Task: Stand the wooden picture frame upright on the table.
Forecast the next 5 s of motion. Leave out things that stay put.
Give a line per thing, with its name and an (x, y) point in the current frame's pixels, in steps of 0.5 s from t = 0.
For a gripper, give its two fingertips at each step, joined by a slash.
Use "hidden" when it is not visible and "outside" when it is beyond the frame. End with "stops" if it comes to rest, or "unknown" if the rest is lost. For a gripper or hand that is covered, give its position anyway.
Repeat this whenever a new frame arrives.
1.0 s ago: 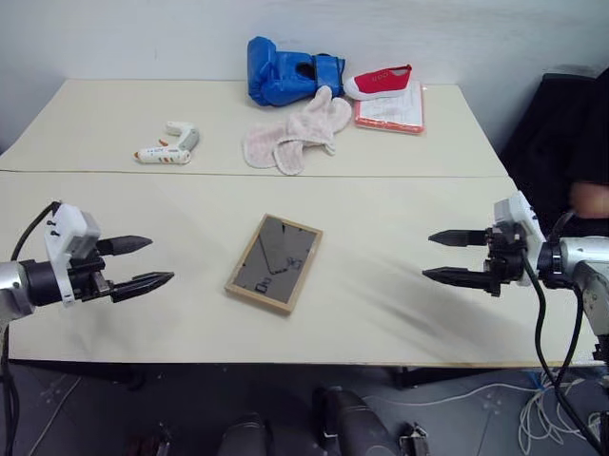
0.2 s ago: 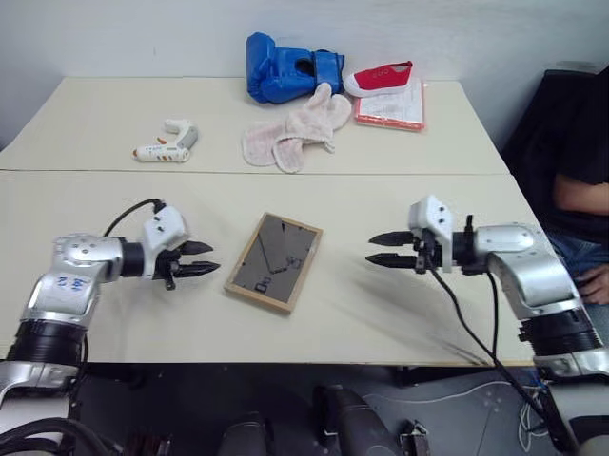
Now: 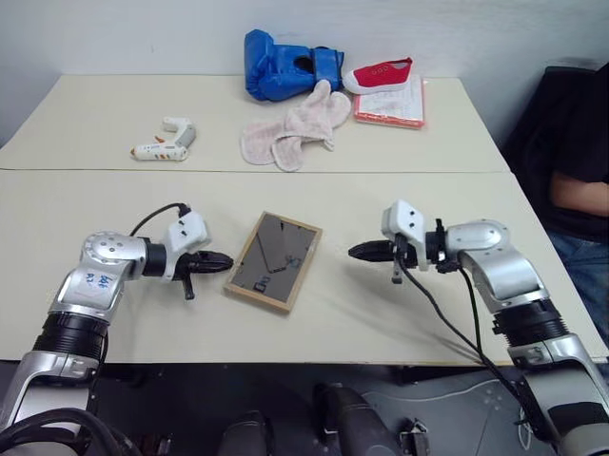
wooden picture frame: (274, 262) (299, 269) (299, 269) (296, 267) (281, 254) (278, 240) (282, 237) (283, 233) (286, 230) (282, 223) (264, 231)
left gripper: (233, 264)/(233, 260) (261, 288)/(260, 284) (264, 297)/(261, 299) (299, 288)/(292, 292) (289, 280)/(285, 285) (285, 270)/(282, 275) (288, 269)/(285, 275) (287, 266)/(284, 272) (288, 264)/(285, 269) (285, 258)/(283, 265) (271, 258)/(259, 262)
right gripper: (348, 254)/(348, 251) (328, 256)/(328, 253) (332, 264)/(333, 262) (331, 270)/(331, 268) (339, 263)/(339, 260) (315, 252)/(321, 218) (278, 250)/(294, 203) (276, 239)/(289, 208) (294, 208)/(299, 212) (301, 194)/(304, 205) (285, 204)/(287, 210)

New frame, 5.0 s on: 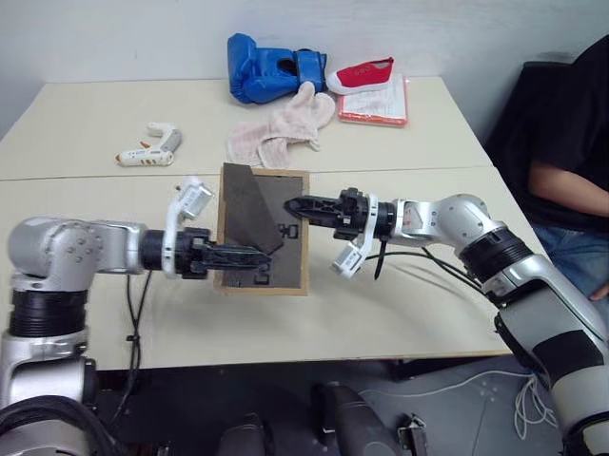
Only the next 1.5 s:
wooden picture frame: (264, 231) (274, 199) (276, 215) (279, 231)
left gripper: (271, 258)/(259, 262) (202, 262)/(184, 231) (209, 261)/(189, 229) (216, 260)/(194, 228)
right gripper: (285, 204)/(287, 210) (306, 194)/(297, 212) (298, 229)/(296, 233) (289, 265)/(296, 255)

